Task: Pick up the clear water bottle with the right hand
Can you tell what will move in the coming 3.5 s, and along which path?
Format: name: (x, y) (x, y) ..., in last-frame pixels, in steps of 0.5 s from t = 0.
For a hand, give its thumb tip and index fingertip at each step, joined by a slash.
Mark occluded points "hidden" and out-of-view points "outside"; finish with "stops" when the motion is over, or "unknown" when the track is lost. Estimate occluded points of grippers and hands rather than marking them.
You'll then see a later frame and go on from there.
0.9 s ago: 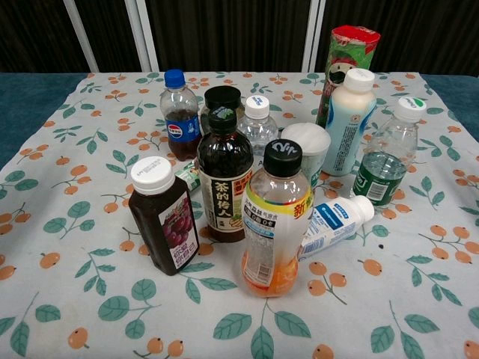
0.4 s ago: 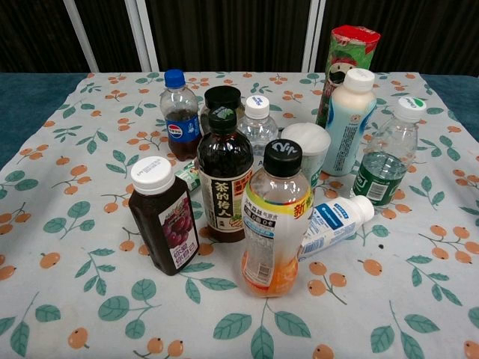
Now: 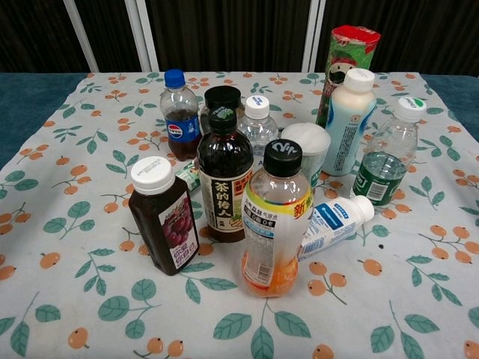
clear water bottle with green label: (387, 159) (387, 159) (387, 159) (387, 159) (387, 160) (389, 161) (402, 148) (460, 87)
black five-fingered robot hand: outside outside outside (427, 173)/(424, 155) (397, 180)/(389, 154) (387, 178)/(376, 150) (398, 163)/(390, 130) outside

